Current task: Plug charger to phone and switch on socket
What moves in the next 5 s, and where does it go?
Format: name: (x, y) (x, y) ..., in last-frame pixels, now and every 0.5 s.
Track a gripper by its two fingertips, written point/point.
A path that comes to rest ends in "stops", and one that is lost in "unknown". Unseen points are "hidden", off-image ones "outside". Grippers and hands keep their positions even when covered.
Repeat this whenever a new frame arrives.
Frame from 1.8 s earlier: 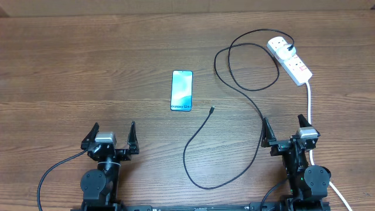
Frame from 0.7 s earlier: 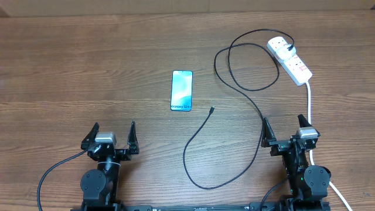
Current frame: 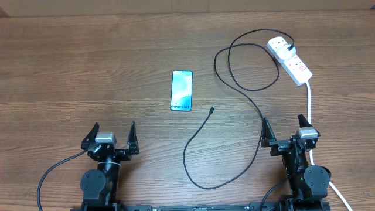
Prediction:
robot's left gripper: (99, 125)/(131, 124) (110, 114)/(139, 123) (97, 113)/(129, 128) (106, 85)/(139, 88) (132, 83)/(164, 82) (147, 86)/(178, 83) (147, 76)/(180, 73) (156, 79)/(187, 75) (158, 76)/(189, 72) (163, 76)/(193, 73) (167, 87)/(194, 86)

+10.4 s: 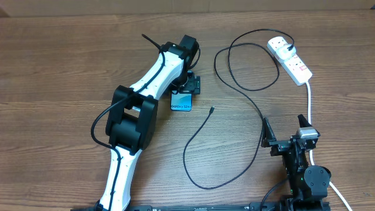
smartphone with blue screen: (182, 91) (182, 91) (182, 91) (181, 90) (184, 90) (189, 89) (195, 90) (197, 98) stops
robot's left gripper: (169, 94)/(193, 94) (171, 94)/(191, 94) (172, 94)/(190, 94) (169, 97)/(188, 97) (181, 95)/(200, 91) (180, 94)/(197, 90) (185, 90)/(200, 80) (184, 88)/(199, 77) (183, 87)/(208, 89) (181, 88)/(204, 97) (183, 91)/(206, 101)

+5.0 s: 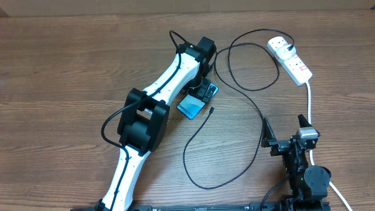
smartphone with blue screen: (197, 99) (197, 99) (197, 99) (197, 99) (197, 99) (197, 99) (197, 100) (196, 101) (184, 99) (181, 98) (190, 97)
robot's left gripper: (183, 91)/(206, 101) (187, 92)/(209, 104) (185, 92)/(206, 104) (186, 92)/(206, 104) (184, 94)/(206, 105) (186, 93)/(207, 104) (188, 94)/(205, 104) (188, 96)/(203, 104) (174, 96)/(191, 100) (172, 100)/(188, 98) (182, 102)/(197, 98)

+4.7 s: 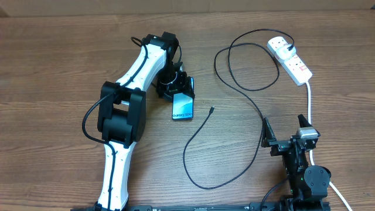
smartphone with blue screen: (183, 98) (194, 96) (201, 82) (204, 76) (205, 73) stops
robot's left gripper: (176, 101)/(191, 98) (187, 101)/(201, 95) (198, 88)/(206, 75) (202, 83)/(206, 69) (204, 80)/(207, 65) stops
robot's right gripper: (267, 119)/(299, 115) (267, 119)/(299, 115) (267, 119)/(299, 115) (252, 132)/(272, 115) (249, 107)/(270, 102) (197, 107)/(226, 104) (200, 85)/(221, 90) (204, 79)/(217, 82) (204, 79)/(216, 81) (204, 81)/(211, 82) (208, 79)/(208, 79)

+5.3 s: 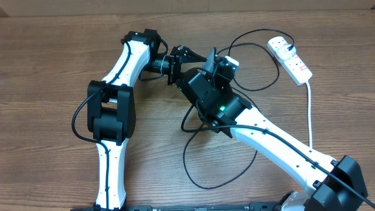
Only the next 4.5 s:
smartphone with blue screen: (209, 72) (208, 76) (205, 77) (201, 76) (194, 72) (173, 67) (152, 61) (144, 59) stops
robot's left gripper: (203, 79)/(205, 61) (203, 78)/(205, 61) (203, 75)/(205, 64) (204, 70)/(204, 70) (196, 70)/(196, 70) (175, 59)/(176, 59) (145, 60)/(145, 60) stops
robot's right gripper: (210, 78)/(210, 78) (209, 78)/(209, 78) (203, 80)/(203, 80) (201, 71)/(202, 85) (202, 63)/(225, 84) (216, 77)/(237, 89) (209, 106)/(220, 112) (206, 114)/(214, 118) (207, 115)/(214, 119) (211, 117)/(211, 117)

